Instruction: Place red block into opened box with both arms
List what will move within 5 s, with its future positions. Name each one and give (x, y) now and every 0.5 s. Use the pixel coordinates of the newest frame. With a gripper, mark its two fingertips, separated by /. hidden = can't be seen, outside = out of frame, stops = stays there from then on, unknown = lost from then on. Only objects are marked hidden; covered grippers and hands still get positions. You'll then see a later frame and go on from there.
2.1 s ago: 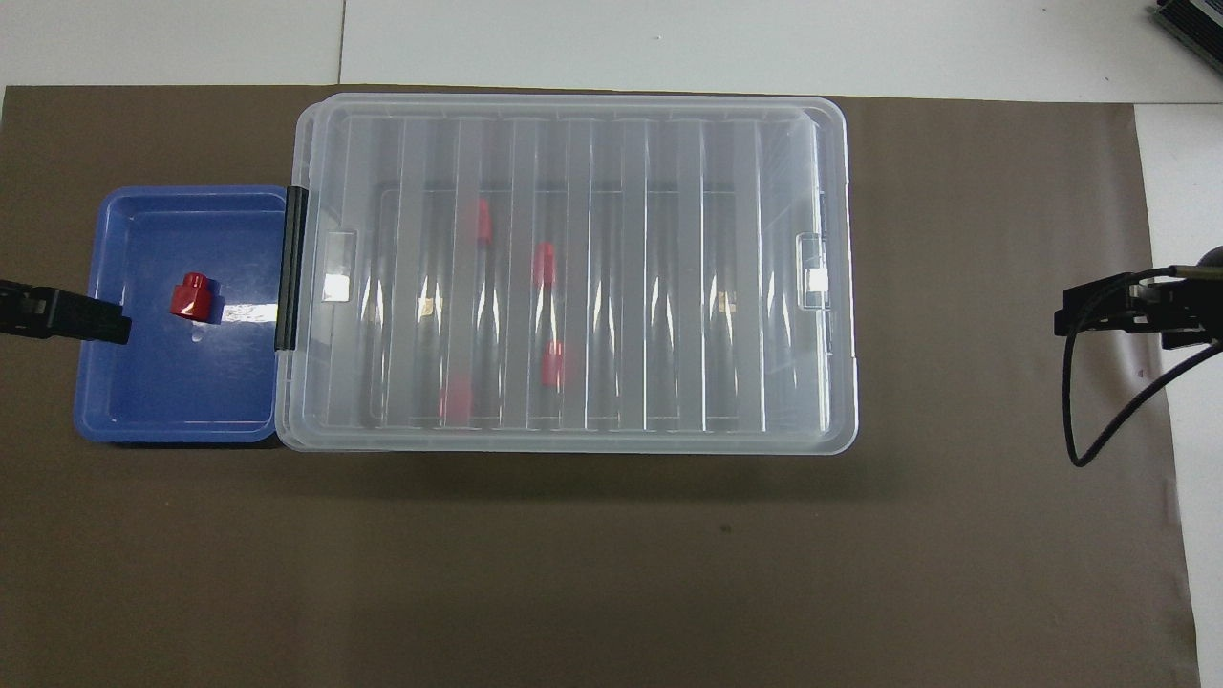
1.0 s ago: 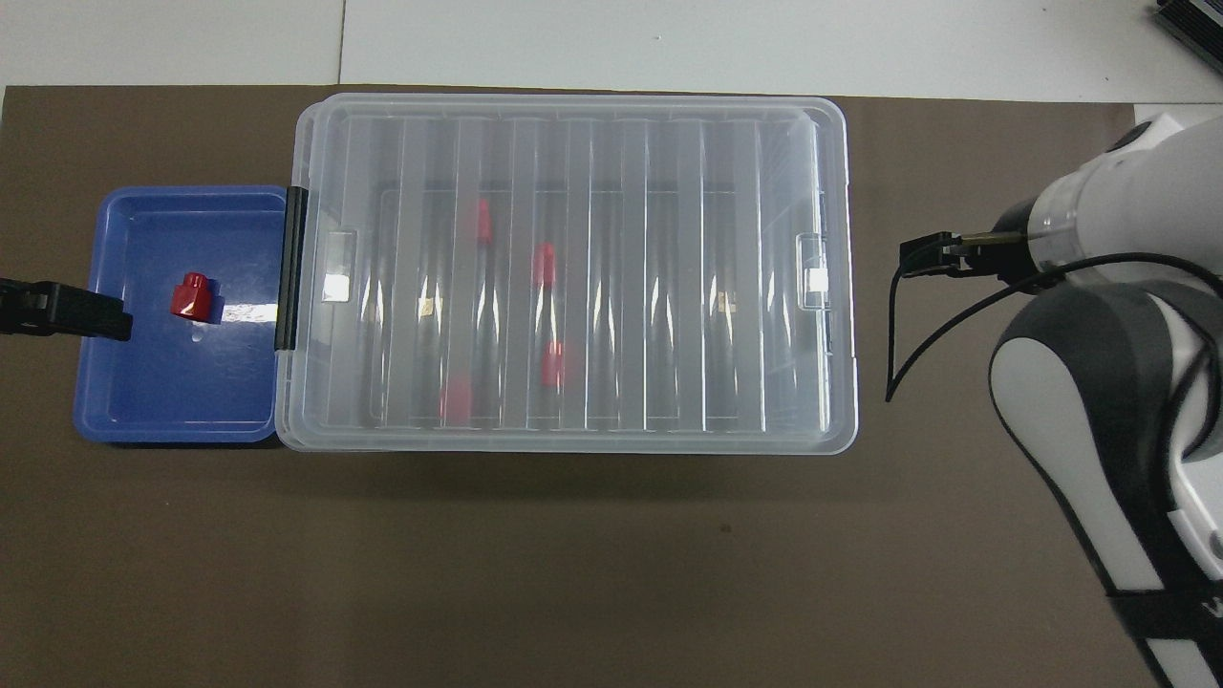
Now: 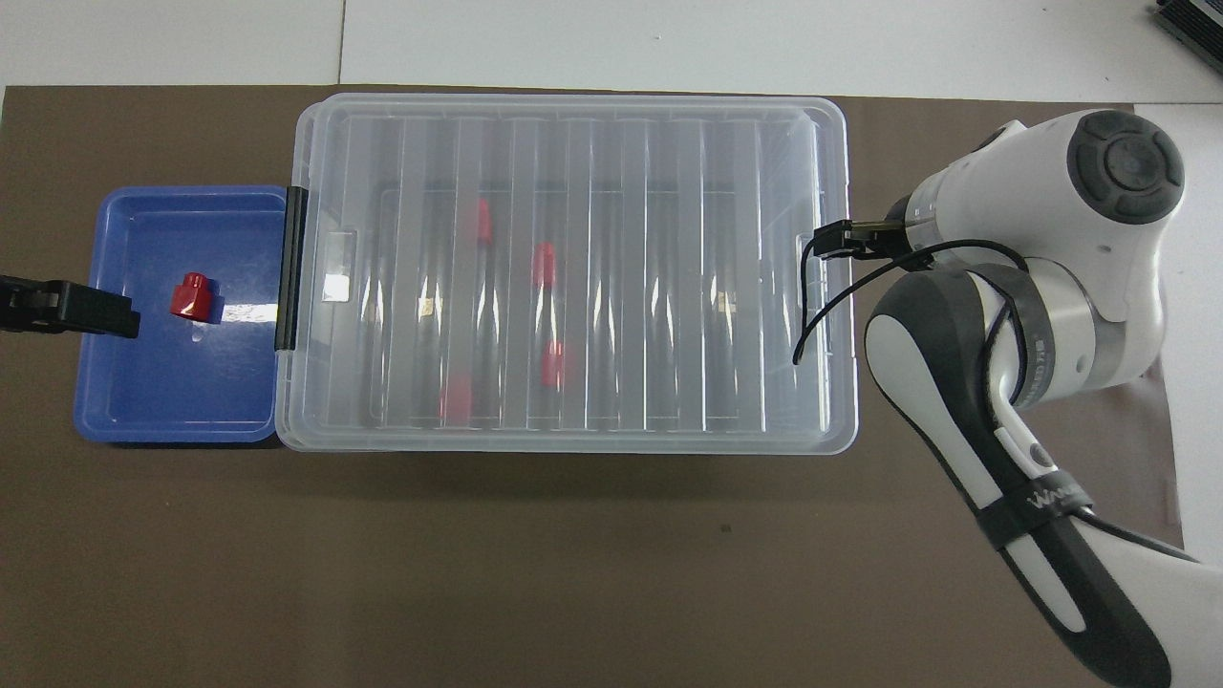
clear ribbed plastic lid: (571, 271) (596, 271) (634, 271) (667, 271) (689, 271) (709, 271) (727, 273) (741, 273) (752, 273) stops
red block: (191, 298) (191, 298) (191, 298) (191, 298) (191, 298) (191, 298) (191, 298) (191, 298) (151, 291) (238, 271) (359, 273)
robot's left gripper: (125, 322)/(17, 318) (134, 312)/(31, 310) (137, 292)/(40, 295) (164, 282)/(80, 288) (193, 286)/(119, 294) (215, 295)/(147, 299) (212, 299)/(166, 301) (204, 301)/(180, 302) (170, 286)/(141, 289) (257, 260)/(228, 272) (378, 253)/(351, 267)
robot's right gripper: (904, 252)/(827, 250) (930, 256)/(851, 253) (971, 262)/(891, 258) (1012, 260)/(931, 259) (1029, 263)/(947, 261) (1050, 265)/(966, 264) (1071, 269)/(986, 268) (1084, 273)/(997, 272) (1102, 278)/(1014, 275) (1115, 279)/(1026, 276) (1146, 275)/(1050, 271)

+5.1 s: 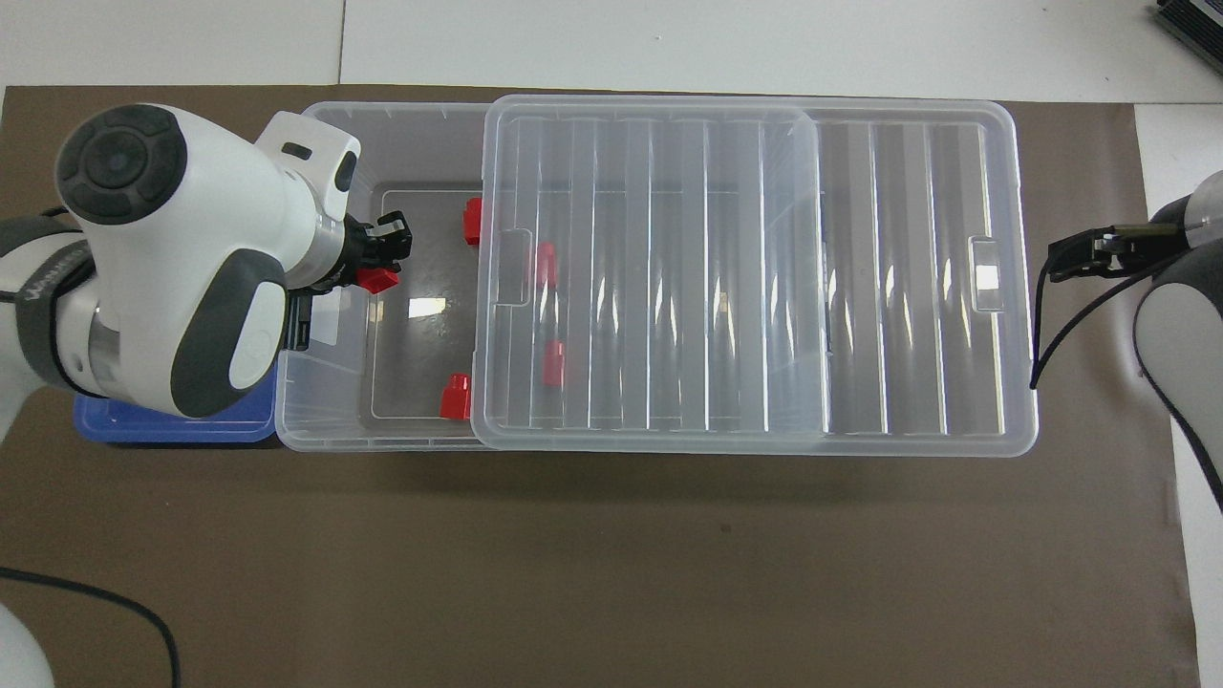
clear ribbed plastic lid: (753, 273) (753, 273) (753, 273) (753, 273) (753, 273) (753, 273) (753, 273) (753, 273) (753, 273) (747, 273) (687, 271)
red block: (376, 273) (425, 298) (437, 298) (440, 298) (435, 298) stops
robot's left gripper: (389, 260)/(363, 273) (431, 288)/(406, 297) (448, 291)/(424, 298) (445, 293)/(421, 299) (462, 284)/(399, 305) (428, 282)/(359, 311) (397, 290)/(323, 325) (269, 285)/(172, 316) (117, 318)/(9, 330) (112, 322)/(4, 327) (124, 322)/(18, 326)
robot's right gripper: (1154, 276)/(1057, 271) (1208, 316)/(1102, 306) (1203, 333)/(1097, 321) (1203, 333)/(1097, 321) (1203, 332)/(1097, 320) (1203, 332)/(1096, 320) (1171, 326)/(1107, 321) (1136, 304)/(1135, 304) (1059, 284)/(1058, 284) (1007, 267)/(1007, 267) (960, 267)/(960, 267)

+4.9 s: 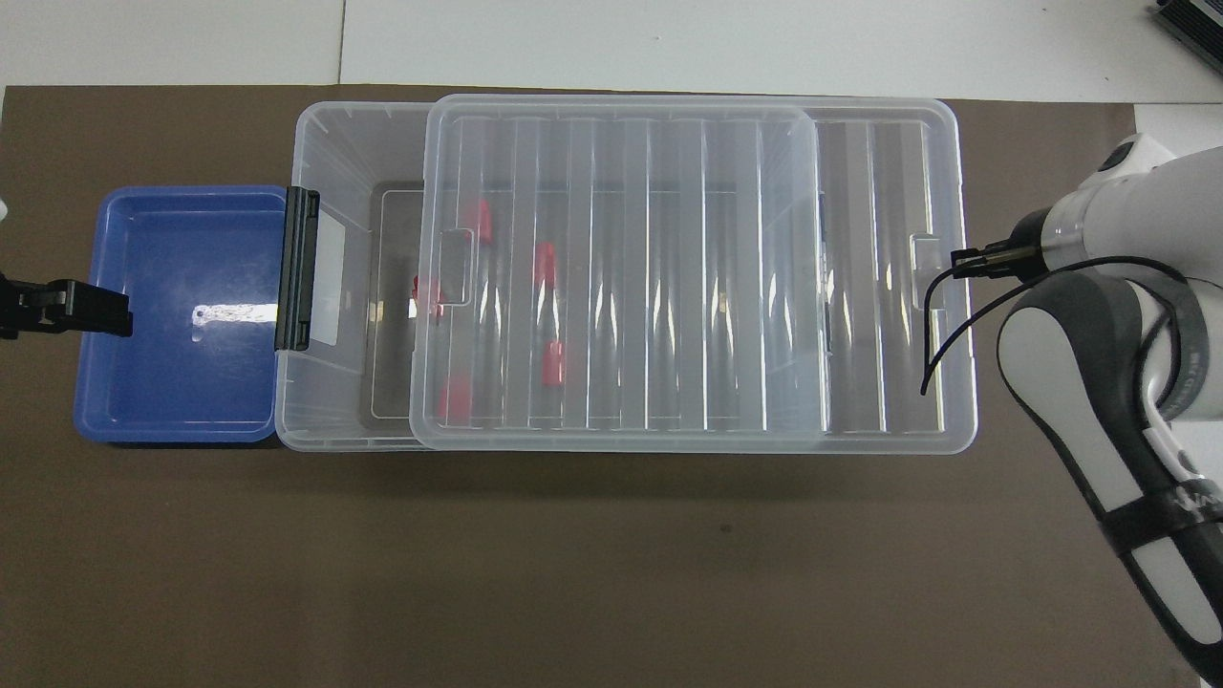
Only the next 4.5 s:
clear ribbed plastic lid: (694, 271) (650, 271) (624, 271) (604, 271) (587, 271) (578, 271) stops
robot's left gripper: (119, 322)/(11, 326) (145, 320)/(43, 325) (140, 320)/(38, 325) (140, 320)/(38, 324) (147, 318)/(45, 322) (116, 307)/(8, 311) (119, 302)/(12, 306) stops
robot's right gripper: (966, 267)/(965, 267) (922, 270)/(921, 270) (885, 275)/(885, 275) (871, 278)/(870, 278) (857, 281)/(856, 281) (849, 284)/(848, 284) (904, 278)/(876, 280) (1066, 284)/(974, 282) (1185, 339)/(1083, 325) (1174, 336)/(1071, 324)

